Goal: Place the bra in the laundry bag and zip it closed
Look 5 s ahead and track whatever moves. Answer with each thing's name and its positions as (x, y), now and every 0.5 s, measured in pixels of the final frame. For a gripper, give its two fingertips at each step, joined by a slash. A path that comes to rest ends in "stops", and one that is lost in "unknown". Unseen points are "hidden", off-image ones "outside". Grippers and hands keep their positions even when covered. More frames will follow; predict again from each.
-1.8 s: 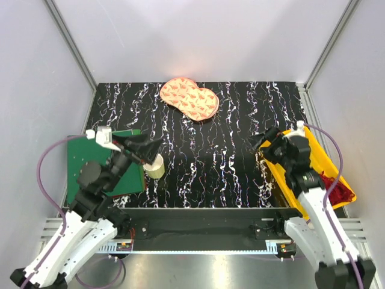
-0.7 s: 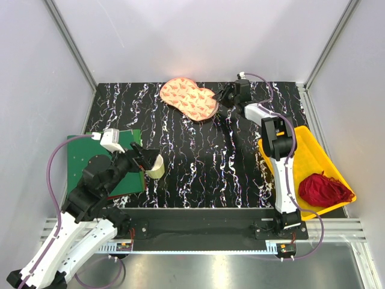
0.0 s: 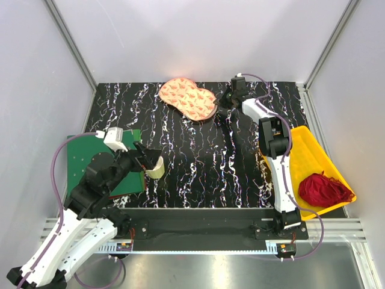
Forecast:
pink patterned laundry bag: (188, 99) (208, 112) (216, 129) (208, 140) stops
red bra: (325, 190) (325, 190) (325, 190) (325, 190) (325, 190) (324, 190) (322, 189) (317, 182) (282, 141) (222, 149) (212, 180)
robot's left gripper: (143, 151)/(161, 150) (148, 153)/(165, 150) (145, 156)/(161, 151) (161, 155)/(178, 150) (183, 156)/(199, 153) (180, 158)/(195, 156) (180, 158)/(195, 156) (180, 158)/(195, 156) (179, 154)/(195, 153) (158, 143)/(175, 144) (172, 163)/(189, 164)
robot's right gripper: (215, 103)/(215, 103) (234, 105)/(234, 105) (200, 149)/(201, 149) (236, 127)/(255, 137) (298, 166)/(307, 183) (308, 175)/(314, 189) (314, 178)/(317, 187) (317, 174)/(317, 174) (293, 123)/(293, 123) (211, 138)/(211, 138) (226, 183)/(234, 186)

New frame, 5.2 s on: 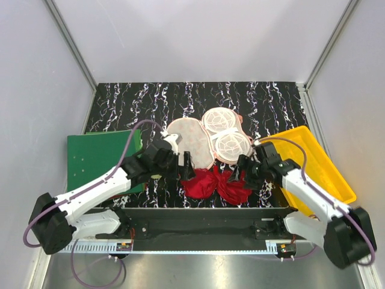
red bra: (217, 185) (217, 185) (214, 175) (213, 166) (215, 176) (215, 176) (206, 136) (208, 111) (213, 121) (216, 134) (215, 145)
robot's left gripper: (178, 172)/(195, 175) (190, 172)/(207, 178) (197, 167)/(212, 176) (207, 129)/(218, 151) (212, 148)/(217, 169) (214, 155)/(217, 169) (167, 119)/(187, 132) (160, 119)/(181, 129) (172, 127)/(191, 138) (191, 144)/(208, 160) (211, 140)/(211, 140)
robot's right gripper: (229, 181)/(242, 187) (241, 186)/(253, 196) (241, 184)/(241, 184) (226, 157)/(226, 157) (225, 166)/(225, 166) (225, 166)/(225, 166) (216, 131)/(216, 131) (218, 103)/(218, 103) (223, 118)/(223, 118) (227, 122)/(227, 122) (229, 130)/(229, 131)

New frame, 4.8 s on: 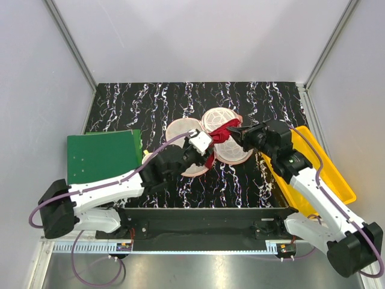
red bra: (218, 138) (211, 156) (208, 174) (206, 190) (206, 199) (211, 200) (216, 190) (218, 179) (221, 172) (220, 159) (214, 144)
robot's left gripper: (205, 137)/(213, 145) (204, 145)/(204, 145) (197, 171)/(197, 171) (199, 186)/(199, 186) (196, 197)/(196, 197) (196, 199)/(196, 199) (179, 168)/(187, 184) (183, 164)/(193, 174) (191, 172)/(193, 174) (187, 139)/(187, 139) (197, 129)/(198, 129)
robot's right gripper: (227, 129)/(227, 129) (223, 139)/(235, 150) (220, 158)/(227, 147) (207, 186)/(206, 172) (203, 186)/(203, 169) (197, 196)/(195, 191) (206, 178)/(206, 178) (206, 165)/(206, 165) (208, 157)/(208, 157) (228, 146)/(228, 146) (227, 128)/(227, 128)

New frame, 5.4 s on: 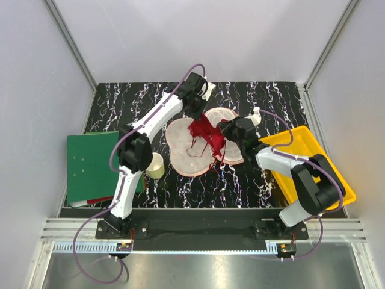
red bra: (209, 134) (210, 134) (213, 137) (215, 137) (215, 144) (214, 146) (214, 146) (218, 145) stops
robot's left gripper: (198, 120)/(199, 120) (203, 111)/(209, 115) (185, 113)/(202, 118) (189, 145)/(193, 145) (177, 154)/(193, 155) (197, 137)/(213, 139) (191, 147)/(207, 149) (183, 155)/(199, 156) (186, 155)/(201, 156) (192, 159)/(202, 160) (194, 162)/(200, 162)
robot's right gripper: (220, 124)/(220, 124) (225, 133)/(228, 136) (232, 146)/(248, 153) (234, 144)/(239, 145) (226, 161)/(234, 163) (225, 132)/(238, 135) (222, 132)/(226, 133) (231, 131)/(231, 131) (231, 131)/(242, 133) (216, 163)/(230, 161) (218, 162)/(231, 162)

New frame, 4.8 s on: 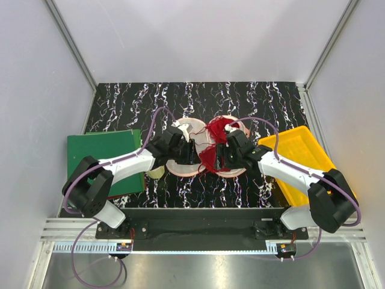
robot's left gripper: (194, 161)/(200, 161) (194, 164)/(200, 164) (193, 165)/(201, 166) (196, 170)/(207, 171) (200, 164)/(203, 164) (196, 158)/(204, 159) (200, 161)/(207, 161) (202, 159)/(202, 159) (201, 144)/(201, 144) (200, 127)/(200, 127) (192, 145)/(193, 145)
robot's right gripper: (215, 166)/(228, 165) (219, 163)/(230, 164) (222, 155)/(223, 155) (221, 152)/(221, 152) (221, 151)/(222, 151) (223, 152)/(224, 152) (223, 152)/(223, 152) (223, 152)/(223, 152) (233, 152)/(233, 152) (232, 159)/(232, 159) (233, 162)/(236, 162)

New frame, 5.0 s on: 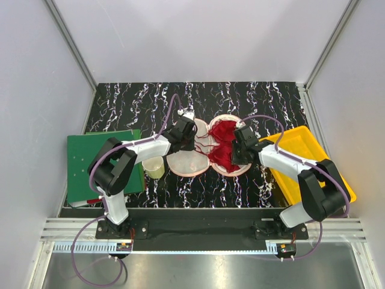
pink patterned laundry bag: (209, 146) (209, 146) (209, 146) (209, 146) (209, 146) (208, 146) (208, 144) (213, 141) (218, 143) (223, 144) (226, 146)
robot's left gripper: (192, 146)/(193, 146) (185, 138)/(200, 140) (186, 139)/(199, 139) (177, 150)/(191, 149) (160, 140)/(171, 138) (167, 144)/(170, 144) (177, 134)/(177, 134) (191, 126)/(191, 126) (207, 126)/(207, 126) (217, 128)/(217, 128) (228, 127)/(228, 127)
robot's right gripper: (232, 162)/(235, 162) (230, 152)/(249, 154) (231, 132)/(249, 135) (220, 109)/(233, 110) (223, 117)/(238, 120) (235, 120)/(251, 126) (234, 128)/(244, 132) (227, 127)/(233, 129) (228, 122)/(243, 128) (247, 129)/(249, 130) (241, 139)/(242, 140)

